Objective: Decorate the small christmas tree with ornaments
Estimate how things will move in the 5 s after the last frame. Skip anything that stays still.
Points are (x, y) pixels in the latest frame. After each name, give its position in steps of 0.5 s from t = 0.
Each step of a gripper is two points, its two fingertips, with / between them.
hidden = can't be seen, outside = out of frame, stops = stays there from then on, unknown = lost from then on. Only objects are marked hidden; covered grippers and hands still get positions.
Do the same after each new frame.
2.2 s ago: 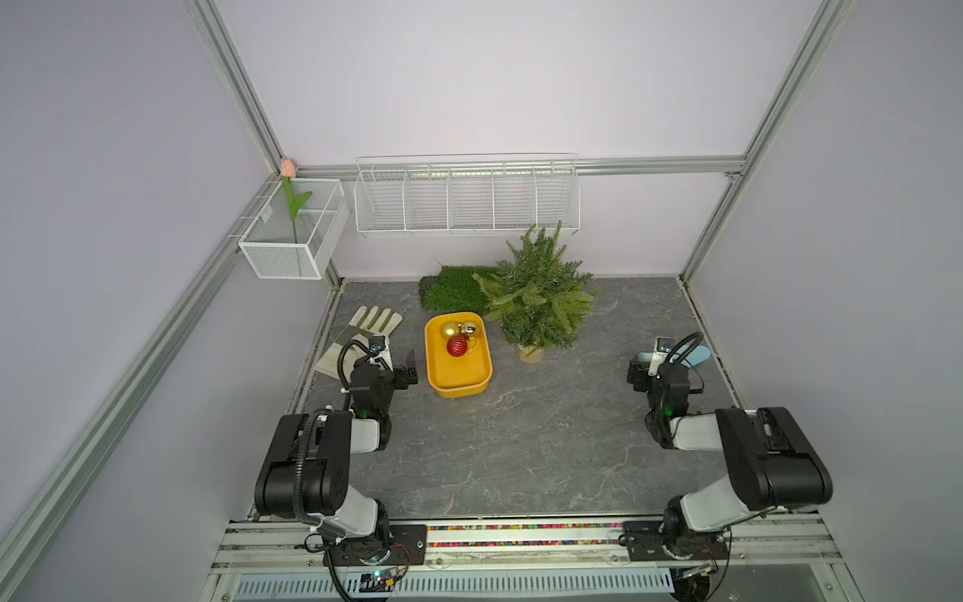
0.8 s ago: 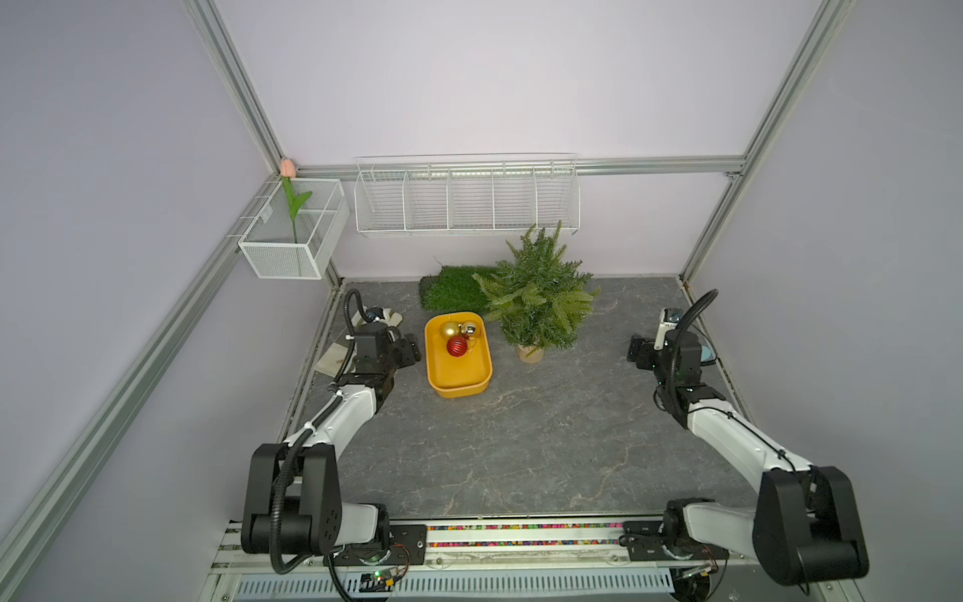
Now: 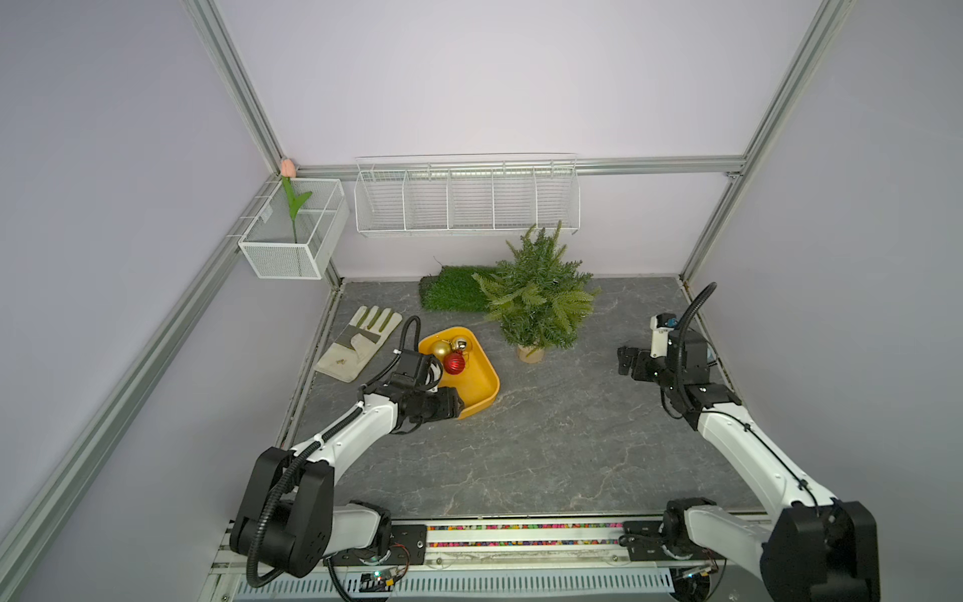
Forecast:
yellow plastic tray: (457, 372) (492, 391) (520, 402) (517, 403) (520, 409) (533, 427) (534, 434) stops
red ball ornament: (454, 363) (493, 387) (534, 401) (535, 398) (538, 401) (545, 414) (542, 420) (537, 423) hidden hidden (591, 357)
gold ball ornament: (441, 351) (471, 385) (507, 412) (516, 422) (522, 431) (541, 448) (545, 455) stops
silver ball ornament: (459, 345) (481, 366) (508, 377) (504, 379) (502, 385) (505, 408) (501, 424) (495, 436) stops
robot's left gripper: (440, 412)/(462, 407) (498, 444)/(523, 442) (470, 387)/(502, 387) (439, 365)/(471, 364) (444, 368)/(474, 367) (450, 374)/(478, 373) (457, 377)/(484, 376) (454, 377)/(482, 377) (452, 377)/(479, 377) (451, 376)/(479, 376) (458, 341)/(485, 346)
robot's right gripper: (619, 351)/(656, 354) (601, 363)/(633, 367) (562, 401)/(593, 405) (549, 417)/(566, 418) (566, 417)/(576, 415) (582, 422)/(589, 419) (577, 415)/(581, 413) (566, 407)/(583, 402) (527, 427)/(552, 426) (526, 425)/(546, 425) (550, 392)/(570, 390)

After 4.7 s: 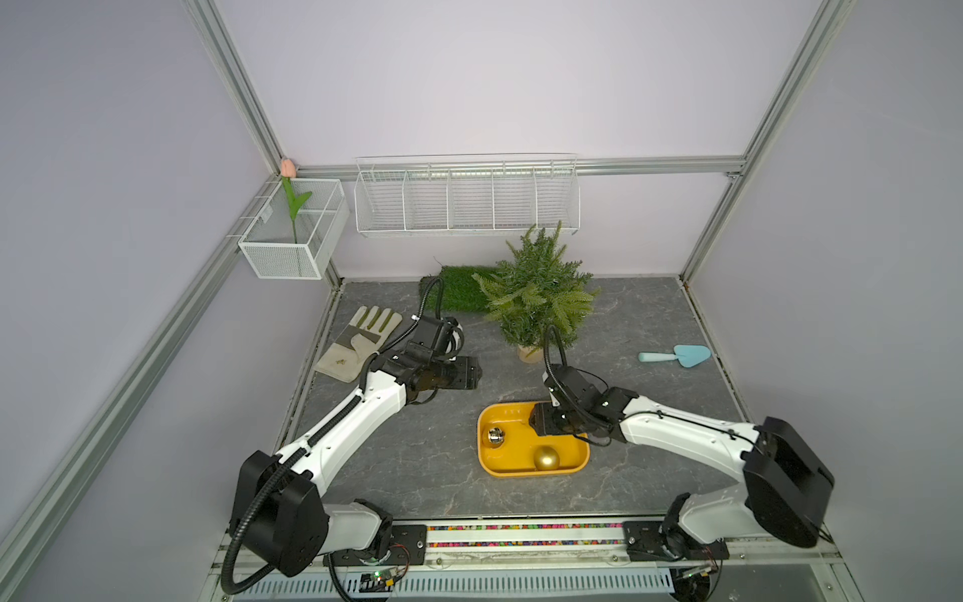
red ball ornament: hidden (591, 357) (635, 313) (648, 274) (649, 252) stops
robot's left gripper: (452, 373)/(479, 374) (475, 317)/(502, 331) (544, 268)/(568, 298) (588, 250)/(602, 283) (598, 268)/(608, 296) (612, 265)/(618, 282) stops
robot's right gripper: (531, 421)/(551, 420) (577, 366)/(596, 364) (622, 317)/(641, 317) (638, 275)/(651, 277) (639, 251)/(646, 253) stops

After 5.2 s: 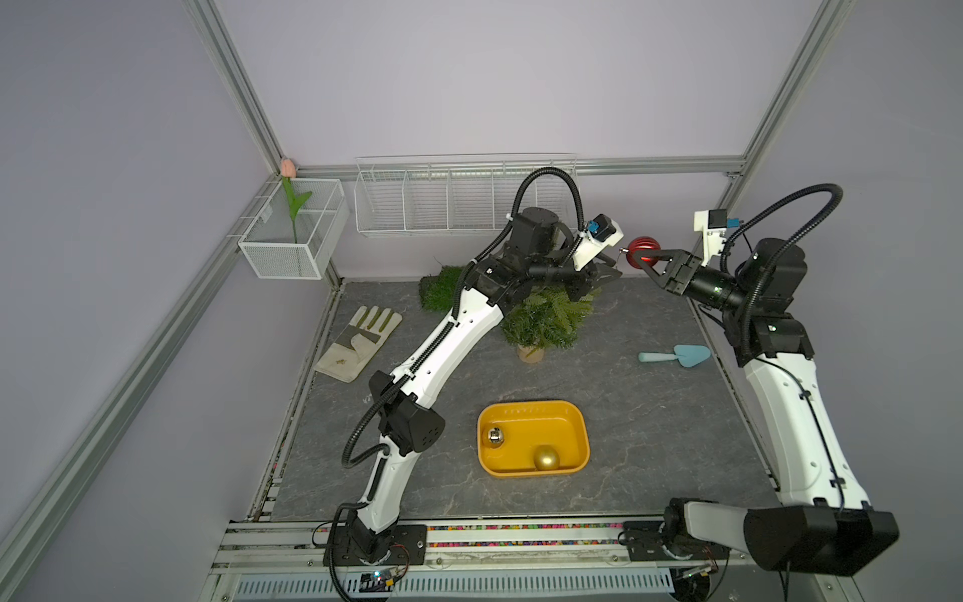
red ball ornament: (643, 253) (644, 255) (644, 263) (632, 281) (629, 286) (624, 292) (622, 293) (619, 295) (616, 297) (615, 300) (606, 307)
robot's left gripper: (617, 265)/(622, 275) (616, 269)/(617, 271) (606, 264)/(606, 265) (596, 276)/(596, 276) (595, 289)/(596, 290) (591, 291)/(592, 292) (589, 291)/(589, 292) (587, 291)/(587, 292) (584, 295)/(585, 295) (583, 297)/(584, 297) (590, 283)/(594, 290)
robot's right gripper: (634, 254)/(641, 258) (636, 255)/(642, 259) (635, 265)/(644, 270) (623, 281)/(633, 288) (619, 286)/(630, 292) (616, 292)/(627, 298) (612, 294)/(623, 300) (611, 295)/(622, 301) (608, 296)/(619, 302) (607, 300)/(618, 306) (607, 305)/(619, 311)

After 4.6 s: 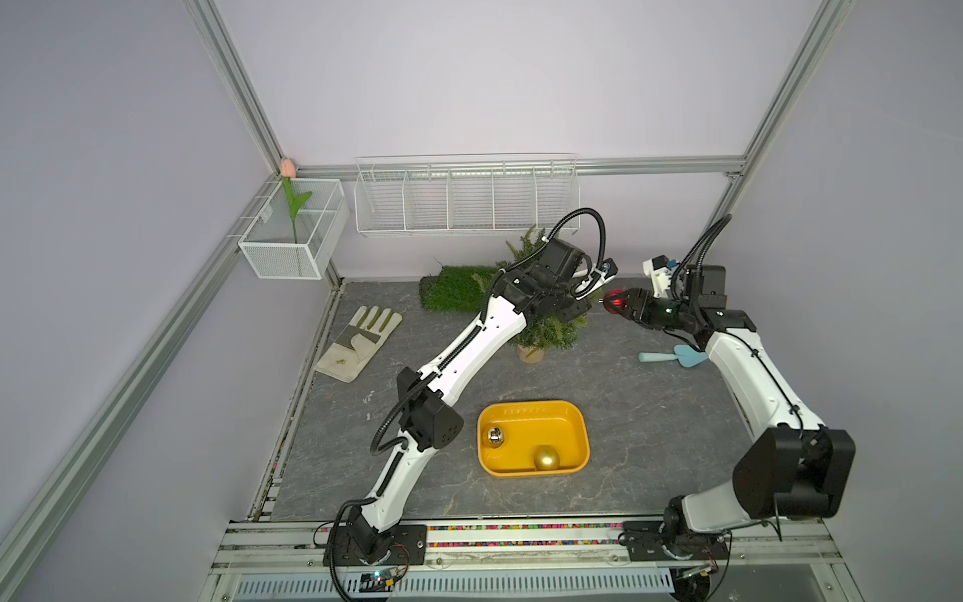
red ball ornament: (615, 301) (605, 308) (597, 313) stops
gold ball ornament: (546, 459) (546, 459) (546, 459) (546, 459) (546, 459) (546, 459) (545, 457) (559, 422) (590, 365) (614, 318) (619, 289)
robot's left gripper: (584, 296)/(584, 297) (592, 280)/(596, 287) (593, 263)/(605, 281) (573, 258)/(590, 280) (511, 294)/(533, 311) (459, 318)/(484, 328) (456, 320)/(482, 330) (461, 314)/(487, 325) (510, 305)/(527, 326) (539, 287)/(553, 312) (555, 261)/(567, 288)
robot's right gripper: (607, 301)/(619, 307) (607, 305)/(620, 311) (610, 303)/(628, 311) (616, 314)/(636, 319) (565, 386)/(582, 380) (531, 450)/(555, 441) (531, 460)/(551, 453) (541, 421)/(560, 414) (576, 373)/(595, 361) (607, 313)/(626, 302) (610, 288)/(625, 279)

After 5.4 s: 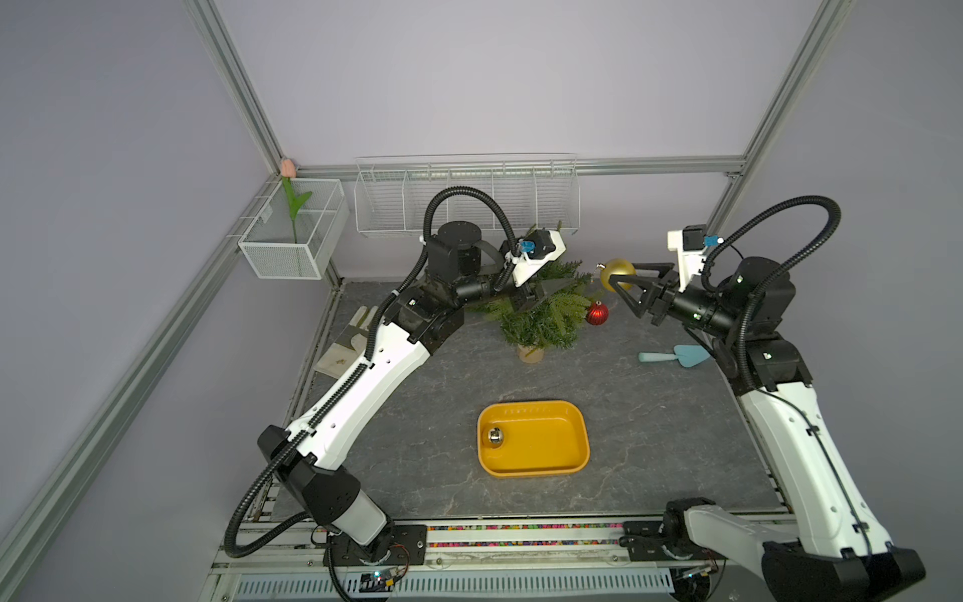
gold ball ornament: (617, 275) (613, 275) (611, 280) (611, 281) (611, 282) (611, 287) (611, 291) (612, 299) (610, 306) (608, 313) (606, 318)
robot's left gripper: (560, 251)/(571, 280) (582, 279)/(588, 302) (583, 275)/(587, 286) (583, 279)/(587, 291) (585, 285)/(586, 289) (585, 285)/(588, 297) (587, 285)/(587, 287) (584, 291)/(584, 292) (577, 298)/(578, 299) stops
robot's right gripper: (611, 278)/(623, 268) (609, 277)/(618, 265) (606, 283)/(614, 272) (606, 284)/(614, 272) (606, 285)/(614, 273) (606, 289)/(613, 277) (607, 292)/(615, 280) (605, 302)/(616, 293) (602, 315)/(615, 307) stops

